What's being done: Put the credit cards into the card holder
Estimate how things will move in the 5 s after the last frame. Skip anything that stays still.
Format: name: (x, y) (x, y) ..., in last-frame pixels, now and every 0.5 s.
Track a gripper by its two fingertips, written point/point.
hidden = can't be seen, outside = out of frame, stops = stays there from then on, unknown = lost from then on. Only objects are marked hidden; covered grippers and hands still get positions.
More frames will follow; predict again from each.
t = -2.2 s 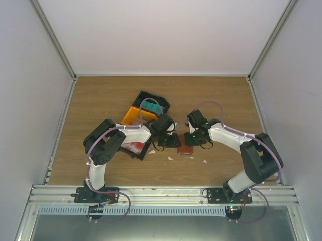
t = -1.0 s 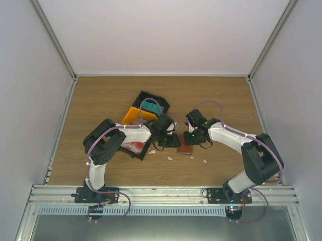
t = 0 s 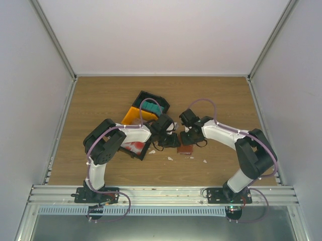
robot's right gripper: (186, 142)/(186, 142) (184, 143)/(184, 143) (180, 142)/(183, 142) (188, 142)/(192, 142) (188, 144)/(193, 145) (189, 142)/(192, 143) (187, 142)/(189, 142) stops

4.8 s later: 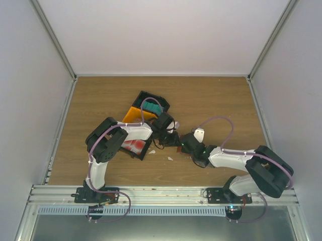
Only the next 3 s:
robot's right gripper: (188, 144)/(188, 144) (189, 146)/(190, 146) (189, 145)/(189, 145) (189, 145)/(189, 145) (191, 136)/(199, 139) (190, 152)/(196, 154) (190, 146)/(194, 147)

